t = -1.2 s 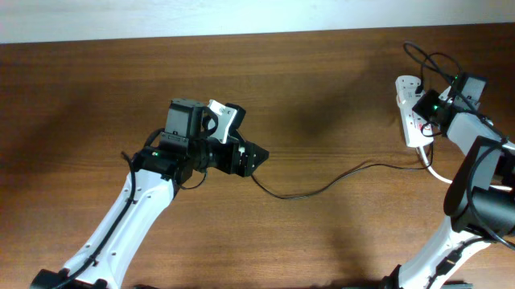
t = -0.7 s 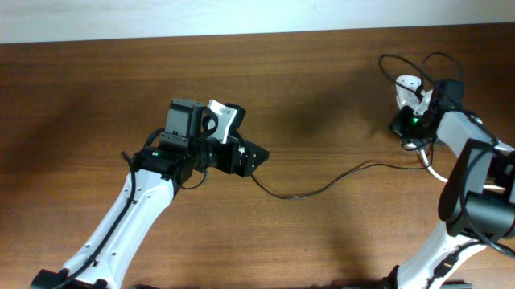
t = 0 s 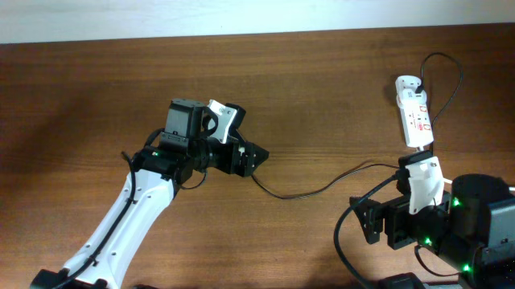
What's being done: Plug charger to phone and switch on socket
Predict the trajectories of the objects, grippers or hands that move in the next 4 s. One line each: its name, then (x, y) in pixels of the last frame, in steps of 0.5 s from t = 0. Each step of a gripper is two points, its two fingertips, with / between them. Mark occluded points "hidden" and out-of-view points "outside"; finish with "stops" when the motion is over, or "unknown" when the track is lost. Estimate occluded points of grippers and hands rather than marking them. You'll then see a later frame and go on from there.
robot's left gripper: (238, 143)/(266, 154) (238, 143)/(266, 154) (238, 143)/(266, 154) (238, 143)/(266, 154) (187, 158)/(227, 181) (159, 176)/(199, 184) (146, 184)/(186, 182) (146, 184)/(186, 182) unknown
robot's right gripper: (352, 200)/(395, 185) (373, 185)/(423, 176) (349, 178)/(391, 169) (346, 179)/(387, 171) stops

